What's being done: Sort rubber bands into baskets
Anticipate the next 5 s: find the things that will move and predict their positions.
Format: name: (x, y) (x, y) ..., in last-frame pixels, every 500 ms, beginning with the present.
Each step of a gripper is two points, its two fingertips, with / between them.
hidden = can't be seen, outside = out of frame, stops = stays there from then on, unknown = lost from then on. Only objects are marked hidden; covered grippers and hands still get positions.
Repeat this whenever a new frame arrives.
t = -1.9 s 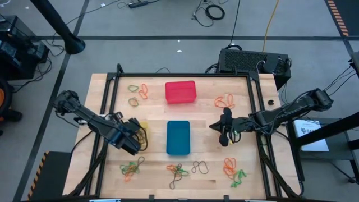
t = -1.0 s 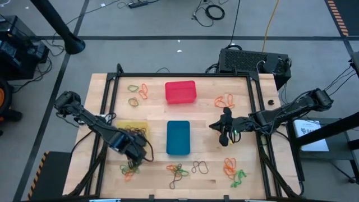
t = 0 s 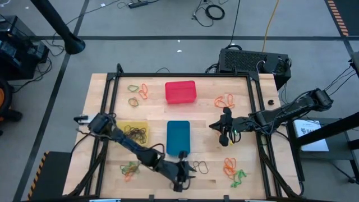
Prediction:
robot's left gripper: (197, 171)/(196, 176) (201, 163)/(201, 168) (201, 163)/(201, 168) (198, 160)/(198, 165) (199, 164)/(199, 165) (201, 170)/(201, 170) (199, 169)/(199, 170) (202, 164)/(200, 171) (203, 161)/(203, 170) (202, 162)/(202, 164) (204, 163)/(204, 163)

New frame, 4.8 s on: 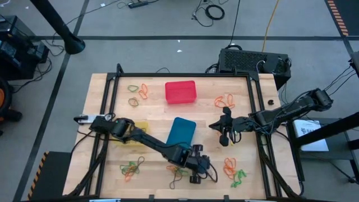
robot's left gripper: (206, 166)/(206, 166) (182, 143)/(182, 143) (153, 129)/(153, 129) (132, 128)/(132, 128) (130, 129)/(130, 130) (129, 131)/(130, 135) (158, 139)/(159, 143) (161, 137)/(161, 141) (166, 139)/(166, 143) (166, 139)/(167, 143) (160, 147)/(160, 152)
robot's right gripper: (209, 126)/(209, 126) (209, 126)/(209, 126) (209, 126)/(209, 126) (209, 126)/(209, 126) (209, 126)/(209, 126) (209, 126)/(209, 126) (205, 135)/(205, 135) (196, 135)/(196, 135) (196, 129)/(196, 129) (196, 127)/(196, 127) (199, 135)/(199, 135)

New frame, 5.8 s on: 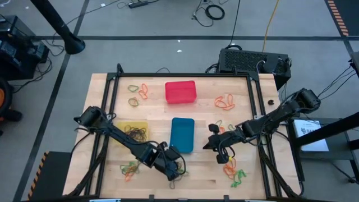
black rubber band: (176, 177) (176, 177) (176, 177) hidden hidden hidden hidden hidden hidden hidden (175, 168)
robot's left gripper: (177, 159)/(179, 163) (180, 165)/(181, 169) (180, 167)/(181, 170) (184, 169)/(184, 169) (177, 167)/(178, 167) (177, 165)/(178, 168) (178, 161)/(178, 164) stops

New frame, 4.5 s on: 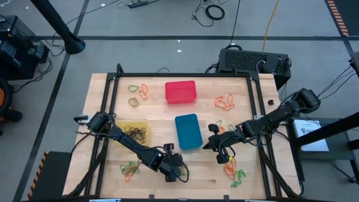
black rubber band: hidden (175, 168) (165, 158) hidden hidden hidden hidden hidden (134, 136) stops
robot's left gripper: (179, 161)/(179, 162) (179, 161)/(179, 162) (170, 159)/(170, 159) (146, 132)/(146, 132) (132, 124)/(132, 124) (125, 124)/(125, 124) (128, 124)/(130, 127) (160, 133)/(162, 138) (166, 121)/(168, 125) (171, 118)/(173, 122) (166, 125)/(167, 129)
robot's right gripper: (203, 148)/(203, 148) (203, 148)/(203, 148) (203, 148)/(203, 148) (200, 137)/(200, 137) (200, 132)/(200, 132) (199, 132)/(199, 132) (198, 135)/(198, 135) (197, 137)/(197, 137) (197, 137)/(197, 137) (197, 137)/(197, 137) (197, 134)/(197, 134)

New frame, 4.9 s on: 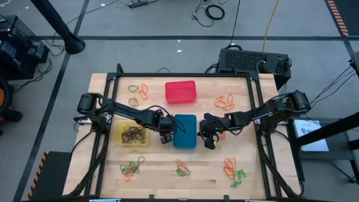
robot's left gripper: (166, 125)/(168, 129) (167, 116)/(169, 120) (169, 103)/(170, 107) (170, 97)/(172, 101) (171, 96)/(173, 99) (165, 110)/(167, 114) (149, 155)/(150, 160) (141, 156)/(142, 160) (142, 160)/(143, 165) stops
robot's right gripper: (197, 135)/(197, 135) (197, 123)/(197, 123) (197, 122)/(197, 122) (197, 122)/(197, 122) (197, 122)/(197, 122) (197, 124)/(197, 124) (195, 139)/(195, 139) (195, 141)/(195, 141) (195, 141)/(195, 141) (199, 143)/(199, 143) (217, 164)/(217, 164)

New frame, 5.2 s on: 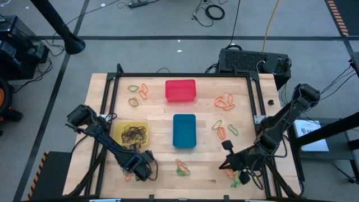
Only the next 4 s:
robot's left gripper: (144, 160)/(144, 160) (144, 153)/(144, 153) (139, 138)/(139, 138) (139, 125)/(139, 125) (130, 126)/(130, 126) (130, 128)/(130, 128) (133, 124)/(135, 128) (149, 125)/(152, 129) (138, 112)/(140, 116)
robot's right gripper: (219, 168)/(219, 168) (217, 165)/(217, 165) (217, 165)/(217, 165) (217, 166)/(217, 166) (214, 164)/(214, 164) (205, 156)/(205, 156) (202, 151)/(202, 151) (194, 154)/(194, 154) (174, 155)/(174, 155)

